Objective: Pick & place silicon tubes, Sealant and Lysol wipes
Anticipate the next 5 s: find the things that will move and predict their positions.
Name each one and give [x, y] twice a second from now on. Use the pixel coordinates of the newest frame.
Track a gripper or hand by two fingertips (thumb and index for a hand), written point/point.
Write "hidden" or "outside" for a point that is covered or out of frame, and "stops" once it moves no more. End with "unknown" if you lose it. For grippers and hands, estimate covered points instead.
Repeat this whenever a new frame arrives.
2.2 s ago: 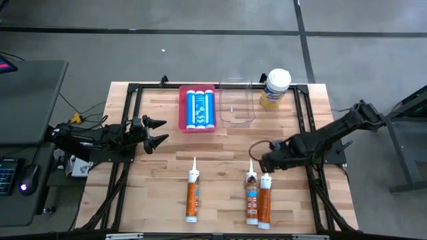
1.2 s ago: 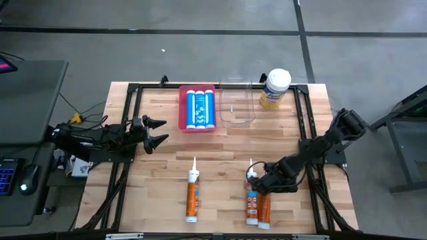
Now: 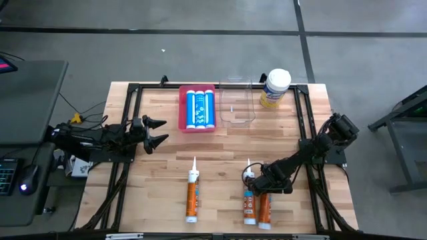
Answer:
orange sealant tube: [266, 199] [265, 180] [264, 162] [256, 133] [243, 97] [232, 81] [227, 77] [225, 77] [226, 78] [227, 80] [228, 83]
orange sealant tube: [250, 195] [250, 195] [251, 195] [249, 195] [246, 196] [243, 196] stops
human hand: outside outside outside outside outside outside outside [223, 227]/[242, 230] [221, 229]/[244, 229] [218, 231]/[245, 228] [217, 233]/[246, 231]
robot's right gripper: [260, 190]/[270, 191] [261, 183]/[270, 183] [260, 159]/[269, 159] [250, 126]/[258, 124] [239, 94]/[248, 89] [225, 78]/[233, 73] [219, 71]/[227, 67] [219, 73]/[226, 70] [219, 74]/[226, 71] [219, 76]/[230, 72] [218, 78]/[229, 73]

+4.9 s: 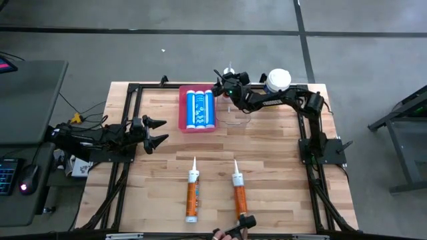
robot's right gripper: [218, 78]/[229, 73] [222, 79]/[233, 74] [222, 83]/[234, 78] [223, 89]/[235, 84] [227, 106]/[239, 100] [236, 142]/[248, 136] [240, 179]/[252, 175] [235, 192]/[248, 188] [232, 193]/[245, 190] [233, 192]/[244, 189] [235, 188]/[243, 185]

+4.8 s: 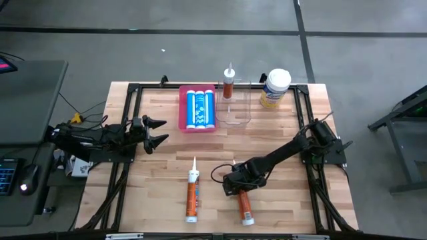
orange sealant tube: [242, 196] [236, 182] [230, 167] [240, 129] [245, 103] [243, 96] [241, 89] stops
robot's right gripper: [236, 189]/[244, 187] [232, 185]/[239, 182] [222, 162]/[229, 158] [232, 124]/[241, 120] [243, 98]/[253, 96] [241, 92]/[251, 90] [234, 88]/[242, 84] [233, 87]/[241, 83] [237, 85]/[244, 81] stops

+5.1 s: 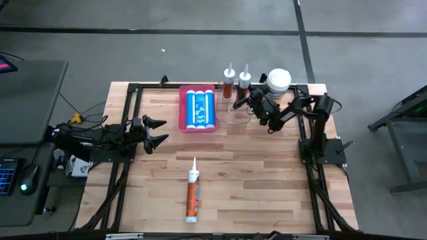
robot's right gripper: [237, 85]/[244, 82] [235, 87]/[242, 83] [238, 86]/[247, 83] [236, 88]/[247, 83] [235, 89]/[246, 84] [237, 89]/[249, 84] [240, 88]/[253, 84] [238, 103]/[252, 97] [255, 119]/[270, 112] [262, 132]/[270, 128] [263, 133]/[270, 129]

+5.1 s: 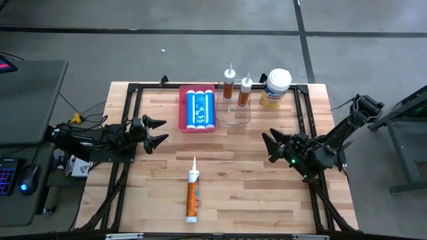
robot's left gripper: [166, 122]/[169, 135] [166, 122]/[168, 135] [166, 123]/[168, 135] [170, 134]/[166, 147] [170, 138]/[166, 145] [167, 129]/[164, 132] [176, 131]/[180, 135] [175, 145]/[186, 146] [178, 165]/[191, 165] [184, 179]/[199, 181] [188, 183]/[203, 186]

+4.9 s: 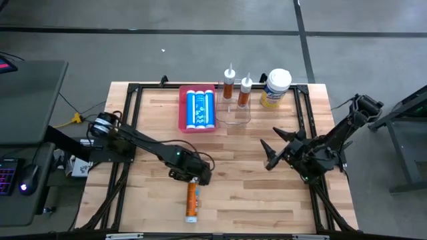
orange sealant tube: [193, 193] [195, 193] [196, 193] [196, 193] [195, 193] [196, 194] [196, 194] [194, 193] [196, 193] [199, 192] [204, 185]
robot's left gripper: [189, 181]/[204, 184] [186, 189]/[201, 192] [189, 194]/[205, 196] [191, 192]/[206, 196] [192, 191]/[206, 196] [189, 196]/[204, 200] [189, 198]/[204, 202] [190, 197]/[198, 199] [189, 197]/[196, 201] [193, 195]/[199, 199] [202, 184]/[207, 189]

